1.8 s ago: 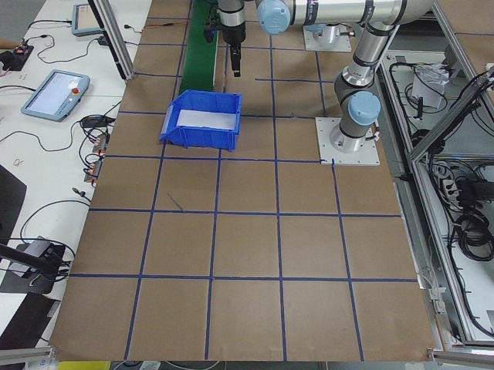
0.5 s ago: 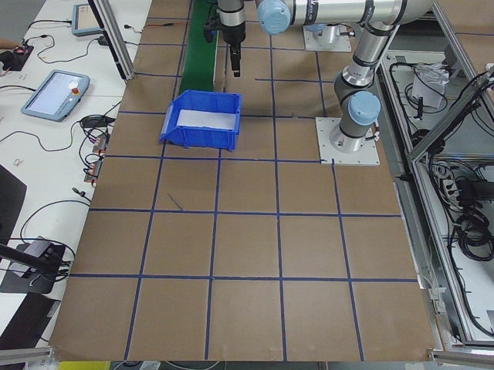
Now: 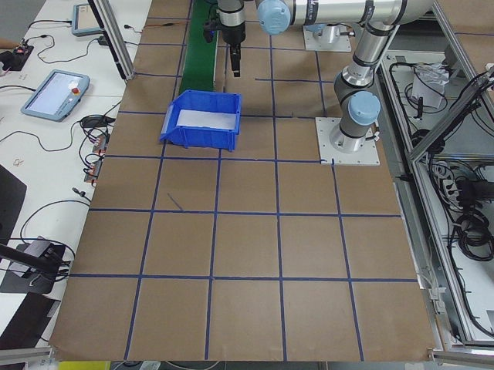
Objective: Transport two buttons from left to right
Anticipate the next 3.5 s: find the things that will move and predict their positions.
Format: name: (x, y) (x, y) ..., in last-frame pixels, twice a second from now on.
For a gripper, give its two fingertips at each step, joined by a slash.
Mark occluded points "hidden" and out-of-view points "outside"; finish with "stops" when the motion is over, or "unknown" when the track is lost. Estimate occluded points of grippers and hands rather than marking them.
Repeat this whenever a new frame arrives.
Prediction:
robot's right gripper: outside outside outside outside outside outside outside (221, 2)/outside

